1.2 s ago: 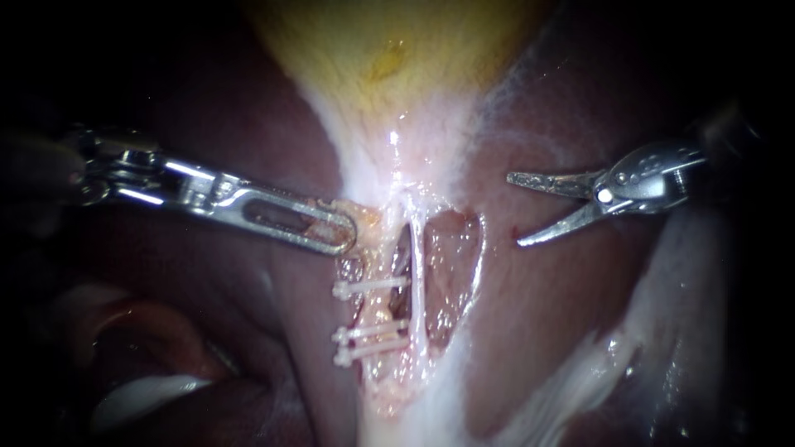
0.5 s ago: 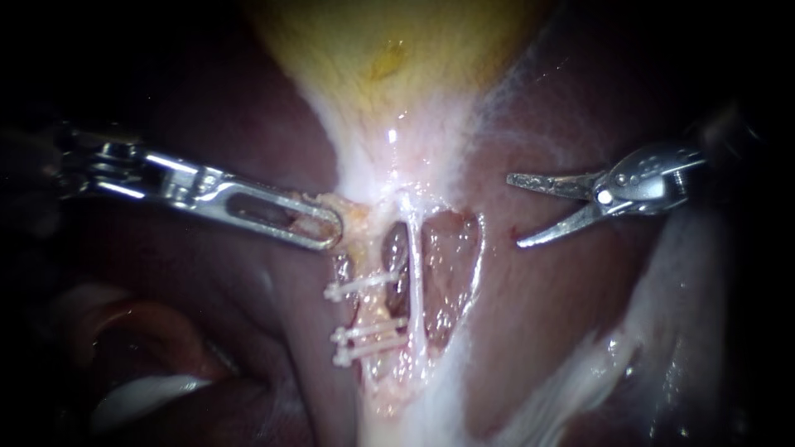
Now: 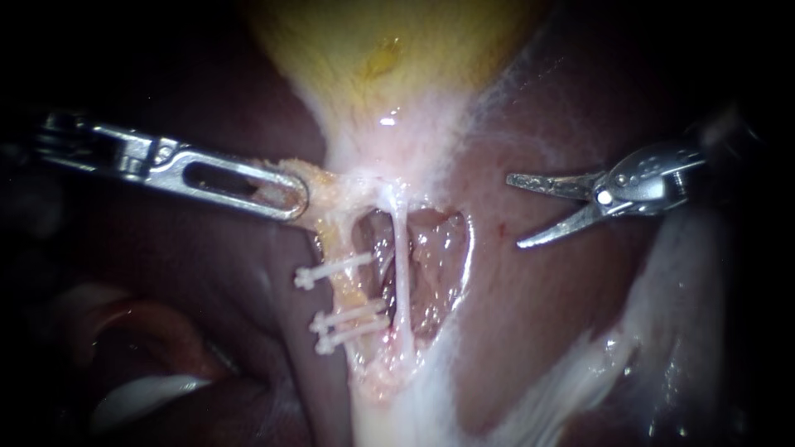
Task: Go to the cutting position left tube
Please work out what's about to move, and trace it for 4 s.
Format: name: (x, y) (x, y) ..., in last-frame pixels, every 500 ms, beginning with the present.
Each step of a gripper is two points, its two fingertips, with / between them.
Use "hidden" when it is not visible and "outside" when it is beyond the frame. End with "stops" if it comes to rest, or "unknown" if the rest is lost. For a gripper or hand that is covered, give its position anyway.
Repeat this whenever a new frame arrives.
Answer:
left gripper: (308, 201)/(304, 195) (311, 206)/(307, 199) (313, 212)/(310, 204) (316, 216)/(312, 208) (317, 218)/(313, 210) (318, 223)/(315, 214) (321, 225)/(317, 216) (323, 227)/(319, 219) (328, 230)/(323, 221)
right gripper: (507, 179)/(517, 245) (474, 204)/(482, 270) (441, 229)/(448, 296) (412, 252)/(416, 319) (394, 266)/(396, 331) (373, 283)/(374, 343) (361, 283)/(347, 336) (344, 287)/(319, 332) (335, 287)/(303, 332)

